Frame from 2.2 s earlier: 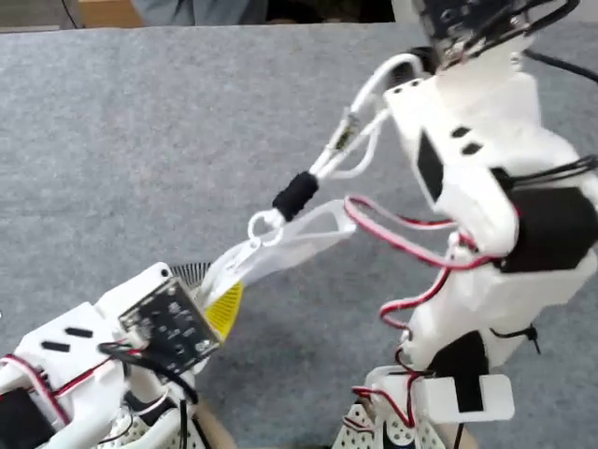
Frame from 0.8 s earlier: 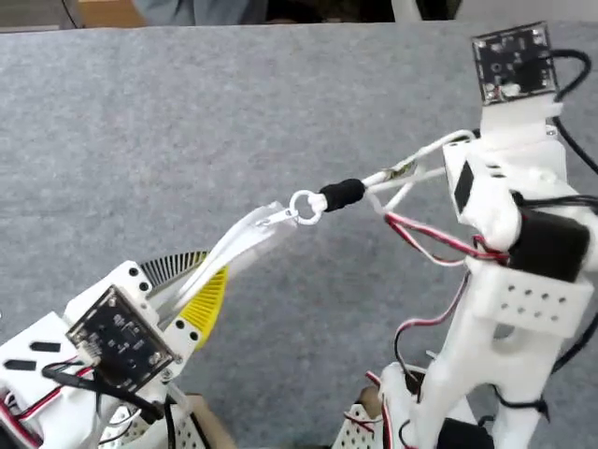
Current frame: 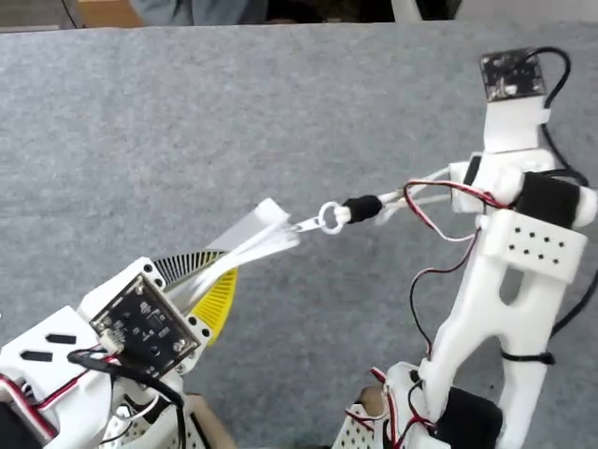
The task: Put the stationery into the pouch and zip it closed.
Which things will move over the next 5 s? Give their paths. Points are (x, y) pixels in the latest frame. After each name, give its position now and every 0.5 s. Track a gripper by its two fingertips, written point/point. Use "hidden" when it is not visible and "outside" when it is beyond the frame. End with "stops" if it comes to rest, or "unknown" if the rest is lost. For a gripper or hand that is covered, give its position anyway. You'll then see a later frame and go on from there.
translucent white zip pouch: (233, 256) (275, 252) (318, 247) (357, 241) (353, 239) (327, 264) (301, 313) (299, 338) (293, 330) (285, 313) (271, 306)
left gripper: (230, 253)/(237, 263) (224, 255)/(250, 285) (218, 257)/(262, 307) (211, 256)/(264, 315) (208, 250)/(264, 309) (213, 246)/(265, 306) (229, 265)/(277, 322) (222, 292)/(260, 353) (211, 301)/(242, 369) (214, 300)/(242, 369) (233, 303)/(258, 373)
right gripper: (475, 167)/(484, 165) (495, 134)/(505, 131) (515, 101)/(526, 98) (537, 70)/(548, 66) (451, 54)/(461, 46) (271, 121)/(278, 109) (161, 141)/(168, 129) (170, 144)/(178, 131) (201, 113)/(209, 101) (225, 63)/(234, 51) (235, 43)/(244, 34)

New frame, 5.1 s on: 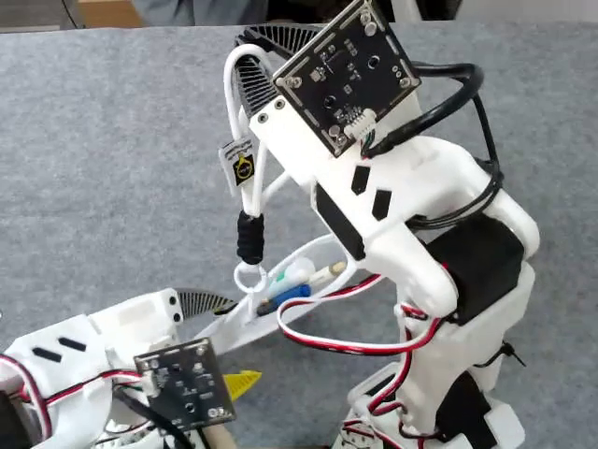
translucent white zip pouch: (268, 304) (263, 295) (260, 287) (260, 287) (260, 277) (243, 277) (258, 258) (264, 231) (260, 214) (262, 195) (269, 169)
left gripper: (237, 304)/(261, 374) (231, 291)/(256, 360) (233, 289)/(239, 307) (233, 287)/(240, 305) (232, 279)/(240, 297) (217, 282)/(223, 297) (221, 260)/(230, 277) (225, 219)/(239, 238) (243, 177)/(272, 213) (252, 140)/(293, 181) (239, 107)/(285, 139)
right gripper: (236, 39)/(246, 30) (236, 39)/(246, 30) (236, 39)/(246, 30) (236, 39)/(246, 30) (377, 49)/(387, 42) (507, 74)/(518, 69) (539, 99)/(548, 95) (550, 106)/(560, 103) (499, 105)/(514, 102) (416, 102)/(501, 82) (392, 110)/(490, 85)

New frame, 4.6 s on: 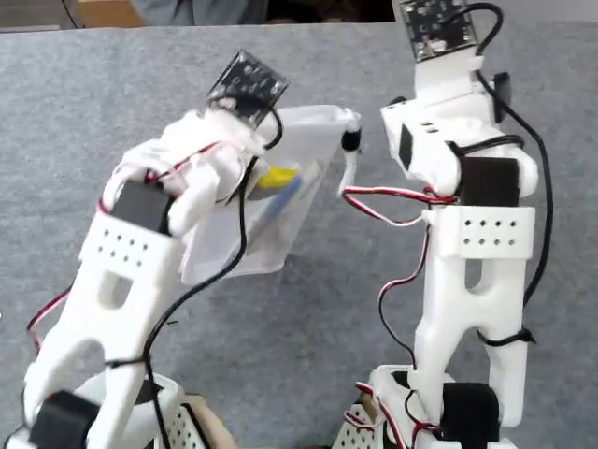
translucent white zip pouch: (263, 191) (270, 164) stops
left gripper: (252, 133)/(296, 174) (235, 101)/(282, 130) (205, 178)/(256, 197) (149, 247)/(192, 254) (151, 267)/(191, 274) (152, 287)/(191, 295) (152, 303)/(191, 311) stops
right gripper: (400, 101)/(502, 77) (390, 112)/(487, 87) (396, 145)/(489, 122) (396, 245)/(489, 222) (391, 266)/(480, 246) (385, 288)/(471, 270) (381, 305)/(464, 290) stops

